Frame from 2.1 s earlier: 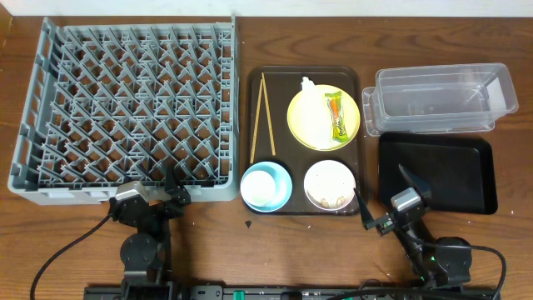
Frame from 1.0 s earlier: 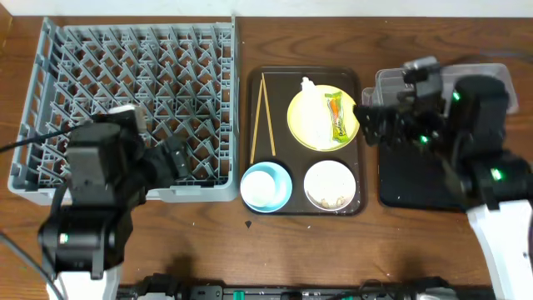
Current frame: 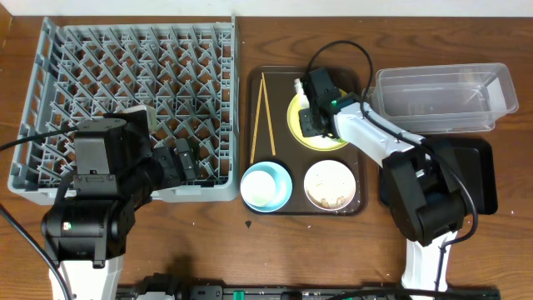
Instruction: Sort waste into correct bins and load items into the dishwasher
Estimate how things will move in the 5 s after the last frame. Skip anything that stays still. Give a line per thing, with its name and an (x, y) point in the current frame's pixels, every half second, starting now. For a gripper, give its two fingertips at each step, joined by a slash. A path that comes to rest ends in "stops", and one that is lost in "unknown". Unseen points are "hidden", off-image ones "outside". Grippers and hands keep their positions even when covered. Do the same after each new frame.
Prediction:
white paper napkin: (311, 112) (373, 108) (414, 107) (424, 113) (426, 114) (426, 114) (426, 114) (426, 114) (426, 114) hidden hidden
green and yellow snack wrapper: (336, 116) (336, 116) (336, 116) (336, 116) (369, 105) (403, 94) (406, 94) (406, 94) (406, 94) hidden hidden
white cup: (259, 187) (259, 187) (259, 187) (259, 187) (259, 187) (259, 187) (259, 187) (259, 187) (266, 177) (276, 144) (273, 128)
robot's left gripper: (153, 157)/(195, 147) (153, 157)/(195, 147) (153, 157)/(195, 147) (153, 157)/(195, 147) (153, 157)/(195, 147) (153, 157)/(195, 147) (153, 157)/(195, 147) (152, 157)/(196, 146) (146, 158)/(191, 145) (198, 132)/(232, 129) (242, 139)/(254, 143)
robot's right gripper: (316, 122)/(316, 122) (386, 70)/(386, 70) (403, 74)/(424, 88) (326, 99)/(347, 99) (333, 115)/(333, 115) (419, 78)/(419, 78) (376, 78)/(410, 95) (287, 150)/(305, 144) (274, 186)/(274, 186) (302, 114)/(302, 114) (263, 124)/(263, 124)

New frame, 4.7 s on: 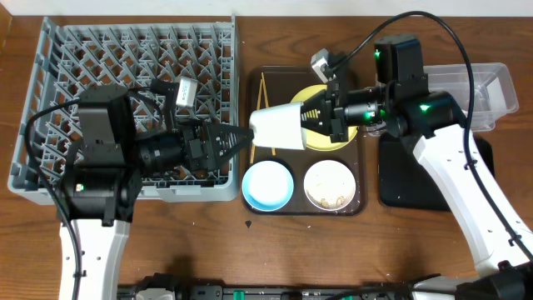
white cup: (278, 127) (270, 129) (261, 131) (246, 136) (208, 148) (170, 161) (139, 170) (137, 169) hidden hidden hidden
pinkish-white bowl: (329, 185) (329, 185) (329, 185) (329, 185) (329, 185) (329, 185) (329, 185) (329, 185) (330, 183) (336, 177) (352, 167)
rice and food scraps: (330, 189) (330, 189) (330, 189) (330, 189) (330, 189) (330, 189) (330, 189) (330, 189) (331, 188) (336, 183) (353, 173)
robot's left gripper: (228, 129)/(250, 132) (244, 143)/(251, 146) (242, 142)/(250, 144) (237, 143)/(249, 143) (163, 171)/(187, 158) (115, 182)/(136, 161) (118, 175)/(147, 147) (151, 153)/(187, 143) stops
robot's right gripper: (288, 117)/(288, 117) (256, 122)/(256, 122) (249, 125)/(249, 125) (253, 129)/(259, 116) (288, 129)/(303, 120) (279, 142)/(298, 130) (281, 152)/(307, 140) (305, 176)/(321, 174) (302, 177)/(308, 177) (311, 182)/(311, 182) (329, 159)/(329, 159)

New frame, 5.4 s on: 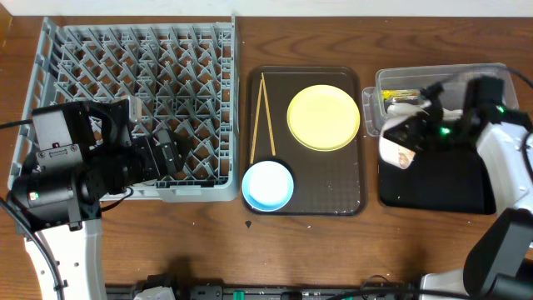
pinkish-white bowl: (399, 143) (416, 145) (421, 148) (418, 152) (394, 163) (363, 169) (332, 176) stops
rice and food scraps: (404, 152) (418, 172) (421, 180) stops
wooden chopstick: (268, 114) (268, 114) (268, 114) (268, 114) (268, 114) (268, 114) (268, 114) (268, 114) (268, 114) (267, 115) (252, 117)
robot's left gripper: (152, 156)/(188, 145) (152, 155)/(188, 145) (152, 155)/(188, 145) (152, 155)/(188, 144) (153, 153)/(188, 143) (156, 149)/(194, 140) (201, 129)/(239, 131) (258, 124)/(280, 127) (267, 127)/(272, 127) (264, 114)/(265, 115) (211, 112)/(214, 112)
robot's right gripper: (386, 134)/(386, 134) (423, 138)/(423, 138) (420, 142)/(420, 142) (417, 146)/(417, 146) (383, 159)/(383, 159) (312, 182)/(312, 182) (327, 153)/(352, 150) (360, 144)/(378, 146) stops

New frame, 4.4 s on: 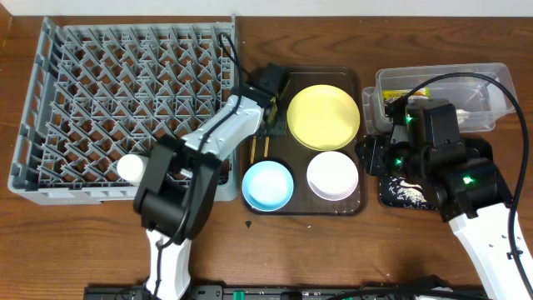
wooden chopstick: (270, 115) (255, 117) (240, 119) (228, 120) stops
wooden chopstick: (257, 122) (257, 122) (257, 122) (257, 122) (257, 122) (262, 121) (276, 119) (267, 121) (252, 125) (236, 129) (227, 131)
robot's left gripper: (266, 125)/(268, 125) (212, 104)/(214, 104) (217, 122)/(222, 122) (256, 96)/(275, 101) (251, 112)/(267, 118) (266, 119)/(277, 122) (272, 123)/(278, 124) (266, 127)/(267, 127) (219, 91)/(222, 91) (215, 111)/(223, 111) (240, 104)/(260, 106)

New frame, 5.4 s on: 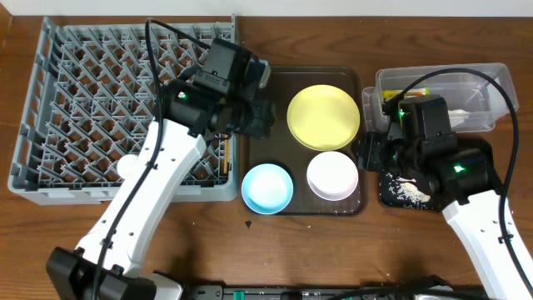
pinkish-white bowl: (332, 176) (332, 176) (330, 178) (296, 136) (184, 108) (168, 106) (180, 110) (190, 113) stops
light blue bowl: (267, 189) (267, 189) (267, 189) (267, 189) (267, 189) (267, 189) (267, 189) (267, 189) (267, 189) (292, 185) (300, 174)
robot's left gripper: (249, 116)/(273, 121) (298, 149)/(319, 157) (306, 173)/(310, 175) (290, 136)/(291, 137) (151, 98)/(153, 99) (141, 93)/(142, 93) (166, 96)/(179, 101) (211, 108)/(234, 111) (268, 175)/(269, 176) (313, 196)/(316, 197) (272, 167)/(291, 172)
robot's right gripper: (354, 146)/(379, 148) (411, 143)/(439, 160) stops

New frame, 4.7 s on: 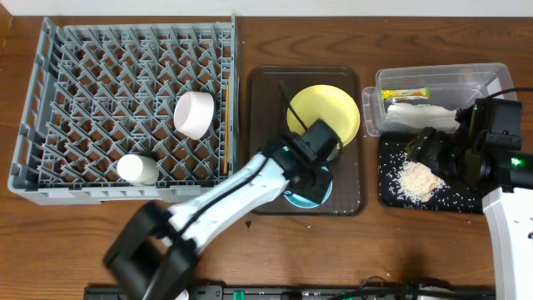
light blue bowl: (307, 183) (295, 168) (272, 141) (266, 139) (267, 142) (310, 166) (320, 172) (292, 145) (232, 112) (106, 89) (112, 100)
robot's left gripper: (305, 185)/(323, 193) (279, 184)/(285, 186) (228, 128)/(230, 128) (203, 102)/(208, 102) (271, 130)/(280, 133) (331, 178)/(334, 179) (285, 147)/(301, 152) (297, 171)/(298, 171) (197, 95)/(198, 95) (87, 88)/(88, 88) (94, 95)/(95, 95)

